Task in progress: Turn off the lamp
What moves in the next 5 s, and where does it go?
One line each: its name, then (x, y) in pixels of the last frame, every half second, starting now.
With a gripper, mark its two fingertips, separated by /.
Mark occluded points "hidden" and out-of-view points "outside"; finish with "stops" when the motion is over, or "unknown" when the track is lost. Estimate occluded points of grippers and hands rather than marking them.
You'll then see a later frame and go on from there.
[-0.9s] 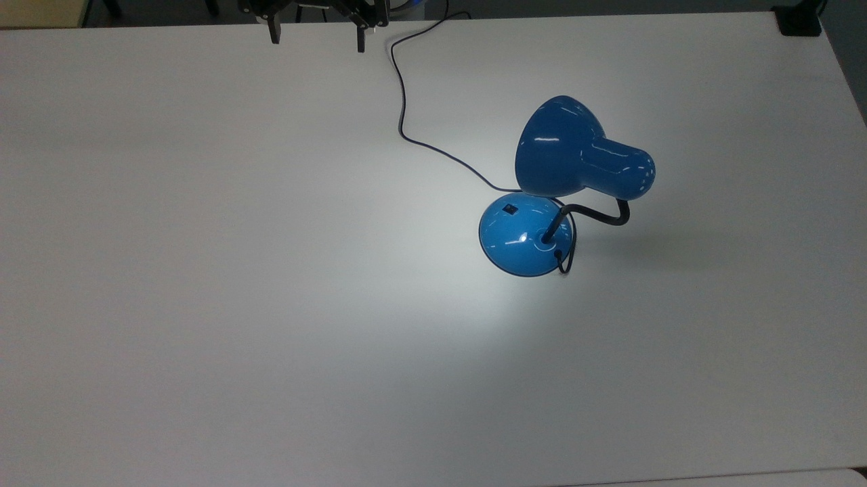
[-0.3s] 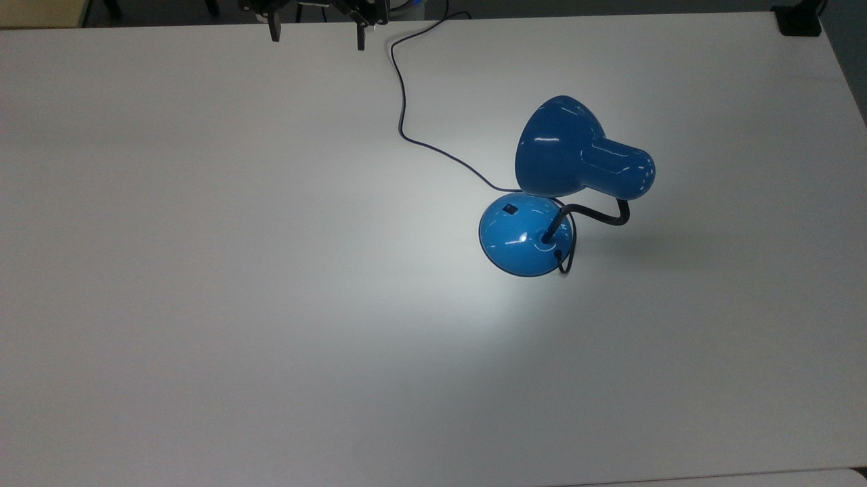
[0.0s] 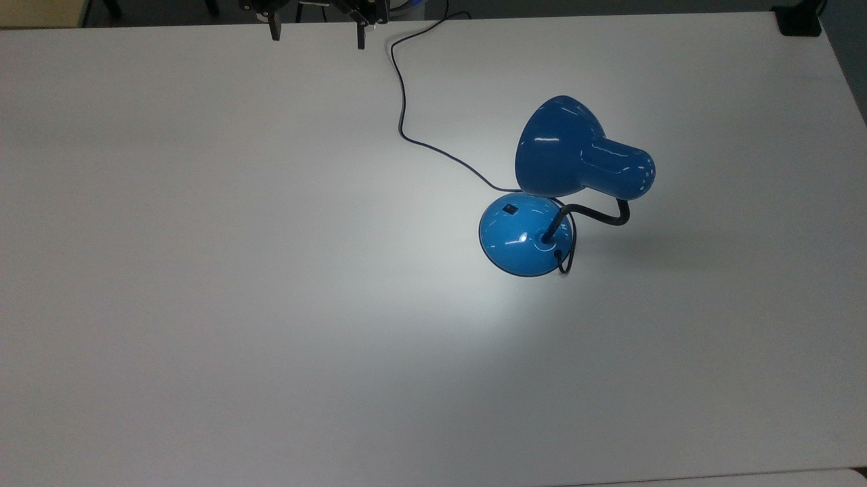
black two-finger robot gripper: (276, 39)/(360, 47) (278, 41)/(359, 47) (310, 50)/(329, 51) (317, 50)/(324, 51) (318, 51)/(325, 51) (344, 75)/(350, 75) (396, 117)/(401, 117) (441, 160)/(446, 159) (472, 189)/(478, 187) (491, 202)/(495, 199) (500, 207)/(504, 205)

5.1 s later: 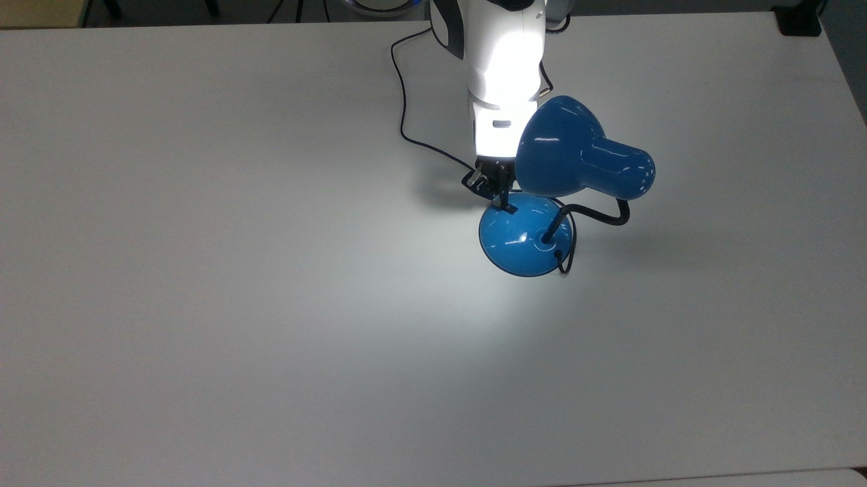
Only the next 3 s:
black two-finger robot gripper: (501, 208)/(505, 206) (503, 208)/(507, 206) (499, 208)/(504, 206) (472, 187)/(476, 185) (417, 138)/(422, 137) (359, 90)/(371, 89) (320, 74)/(363, 74)

